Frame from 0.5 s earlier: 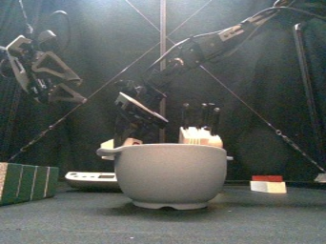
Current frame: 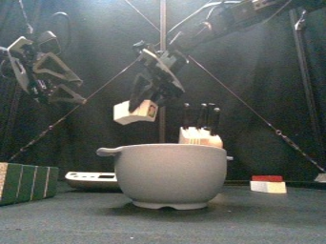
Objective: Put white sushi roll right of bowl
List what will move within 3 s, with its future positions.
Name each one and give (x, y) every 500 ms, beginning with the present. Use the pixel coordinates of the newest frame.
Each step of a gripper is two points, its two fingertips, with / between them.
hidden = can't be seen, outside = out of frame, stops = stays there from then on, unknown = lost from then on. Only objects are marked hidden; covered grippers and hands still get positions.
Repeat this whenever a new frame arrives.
white sushi roll: (135, 112) (202, 81) (259, 66) (277, 112) (296, 158) (307, 185) (307, 187)
right gripper: (130, 112)/(140, 111) (203, 77)/(212, 82) (264, 60)/(273, 69) (283, 106)/(294, 113) (302, 153)/(314, 156) (309, 181)/(324, 183) (300, 182)/(324, 185)

